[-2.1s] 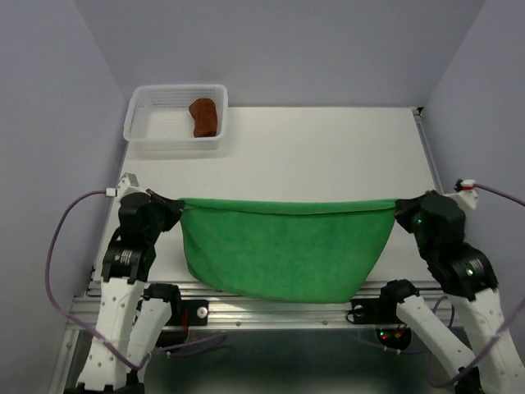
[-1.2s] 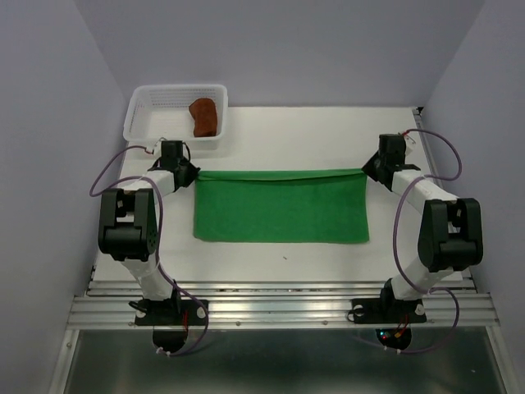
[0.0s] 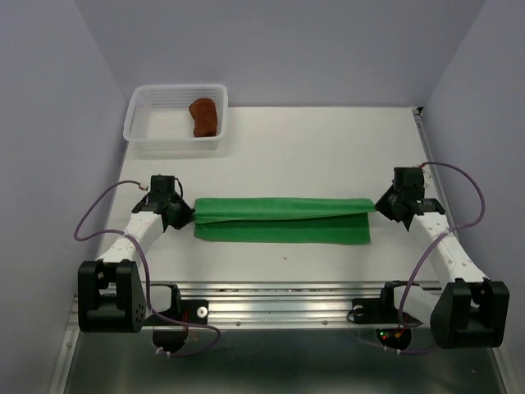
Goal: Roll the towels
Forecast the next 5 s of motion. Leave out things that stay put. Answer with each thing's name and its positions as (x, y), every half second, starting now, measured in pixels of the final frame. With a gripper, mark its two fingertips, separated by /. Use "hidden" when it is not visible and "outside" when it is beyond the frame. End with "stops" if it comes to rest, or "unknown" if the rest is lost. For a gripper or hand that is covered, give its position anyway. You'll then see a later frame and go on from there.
green towel: (283, 220) (283, 222) (282, 222) (282, 222) (283, 222) (283, 222) (287, 222) (293, 221) (285, 221) (272, 222) (263, 222)
robot's left gripper: (192, 218)/(192, 218) (191, 224)/(191, 224) (188, 230)/(193, 226) (175, 231)/(195, 212) (182, 216)/(202, 198) (203, 223)/(224, 208) (202, 228)/(223, 213) (213, 234)/(235, 220) (205, 222)/(227, 207) (207, 224)/(212, 220) (212, 225)/(213, 224)
robot's right gripper: (381, 208)/(381, 208) (381, 225)/(381, 225) (376, 235)/(380, 238) (372, 219)/(392, 235) (368, 216)/(388, 229) (361, 230)/(373, 238) (367, 229)/(367, 229) (384, 211)/(384, 211) (348, 201)/(348, 201) (292, 208)/(292, 208) (259, 212)/(259, 212)

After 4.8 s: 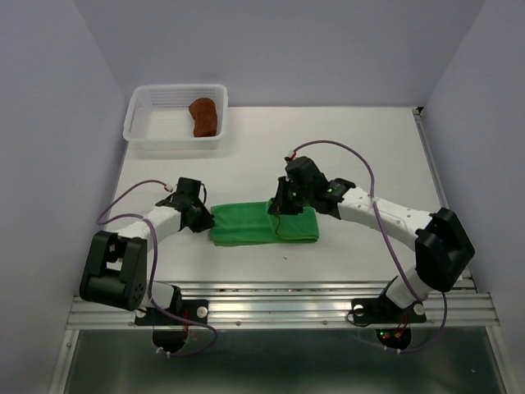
robot's left gripper: (211, 225)/(213, 224) (213, 224)/(213, 224) (210, 227)/(210, 227) (209, 229)/(210, 228) (203, 231)/(209, 227) (186, 230)/(201, 216) (189, 241)/(208, 222) (190, 241)/(209, 222) (185, 241)/(205, 221) (199, 232)/(219, 215) (225, 213)/(245, 198)
robot's right gripper: (268, 211)/(268, 211) (247, 212)/(247, 212) (239, 208)/(239, 208) (233, 213)/(233, 213) (221, 220)/(229, 220) (203, 220)/(221, 216) (214, 225)/(237, 218) (214, 233)/(236, 226) (201, 220)/(223, 211) (226, 209)/(249, 201) (264, 210)/(287, 206)

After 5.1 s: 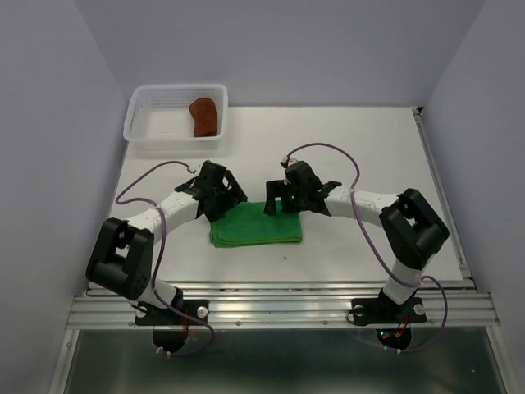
green towel: (255, 223) (263, 219) (278, 207) (276, 205) (276, 204) (276, 204) (276, 204) (276, 204) (275, 205) (272, 214) (272, 212)
robot's left gripper: (224, 214)/(245, 199) (244, 192)/(265, 181) (300, 179)/(322, 182) (292, 176)/(314, 180) (265, 140)/(293, 139) (201, 233)/(225, 220) (198, 236)/(221, 221) (199, 236)/(222, 221) (200, 237)/(223, 222) (203, 237)/(226, 223) (214, 234)/(236, 222)
robot's right gripper: (264, 212)/(287, 208) (276, 232)/(298, 232) (256, 239)/(278, 237) (259, 239)/(282, 233) (277, 232)/(297, 214) (268, 245)/(280, 219) (279, 244)/(284, 231) (274, 240)/(278, 232) (272, 242)/(273, 240) (262, 248)/(263, 247) (266, 238)/(267, 237)

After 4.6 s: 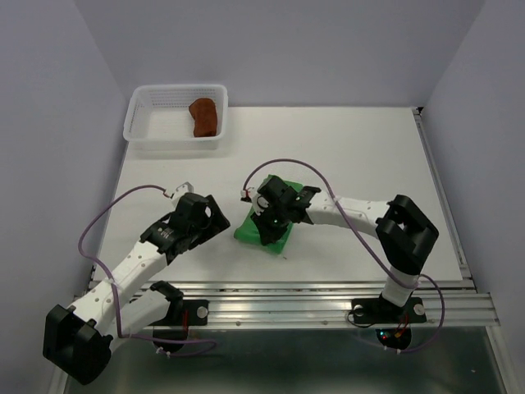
robot's left gripper: (204, 236)/(228, 222) (217, 232)/(239, 221) (228, 234)/(248, 225) (233, 232)/(251, 224) (241, 224)/(251, 220) (246, 222)/(248, 221) (241, 228)/(243, 227) (243, 232)/(245, 231) (243, 232)/(244, 231) (233, 231)/(249, 219) (235, 232)/(250, 222)
robot's right gripper: (262, 244)/(262, 243) (268, 236)/(269, 236) (270, 228)/(270, 228) (270, 228)/(271, 227) (270, 228)/(271, 227) (269, 224)/(278, 213) (258, 252)/(264, 233) (259, 250)/(267, 233) (263, 239)/(265, 236) (263, 237)/(265, 235) (262, 228)/(264, 228)

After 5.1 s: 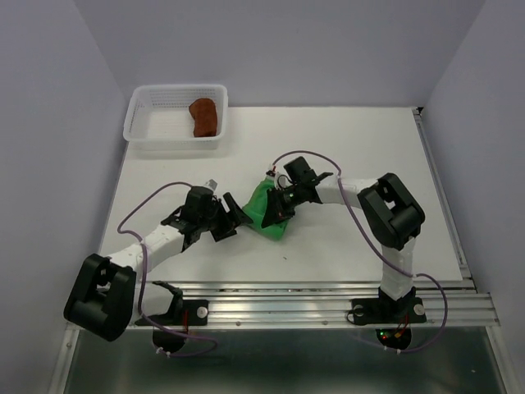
robot's left gripper: (236, 231)/(252, 220) (242, 224)/(256, 213) (250, 214)/(255, 210) (251, 214)/(254, 212) (244, 222)/(248, 220) (243, 226)/(247, 223) (243, 226)/(247, 223) (234, 226)/(250, 213) (235, 224)/(252, 211) (245, 217)/(263, 205) (258, 209)/(262, 206)
robot's right gripper: (262, 226)/(264, 226) (263, 224)/(265, 224) (264, 223)/(266, 224) (265, 213)/(278, 208) (255, 244)/(264, 226) (253, 250)/(263, 233) (259, 240)/(264, 232) (260, 235)/(264, 232) (267, 220)/(270, 220) (269, 217)/(271, 218) (271, 217)/(273, 218)

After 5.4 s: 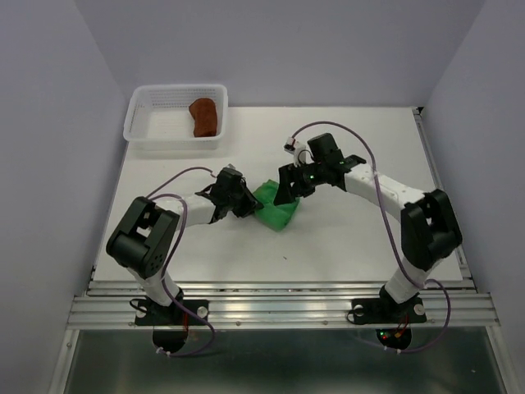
green towel: (276, 205) (271, 212) (269, 215) (268, 215) (268, 216) (267, 216) (271, 211) (274, 209) (274, 204) (269, 190) (264, 176)
robot's left gripper: (258, 209)/(261, 207) (254, 217)/(257, 215) (253, 220)/(257, 218) (253, 221)/(258, 218) (245, 225)/(262, 212) (236, 229)/(255, 214) (239, 228)/(258, 212) (251, 219)/(270, 204) (264, 212)/(276, 202) (272, 204)/(277, 201) (266, 194)/(272, 194)
robot's right gripper: (273, 204)/(286, 198) (264, 237)/(278, 218) (258, 242)/(270, 224) (266, 237)/(274, 226) (268, 232)/(272, 227) (271, 223)/(274, 221) (274, 217)/(276, 217) (281, 213)/(283, 215) (282, 211)/(284, 213) (284, 208)/(288, 211) (291, 180)/(308, 183)

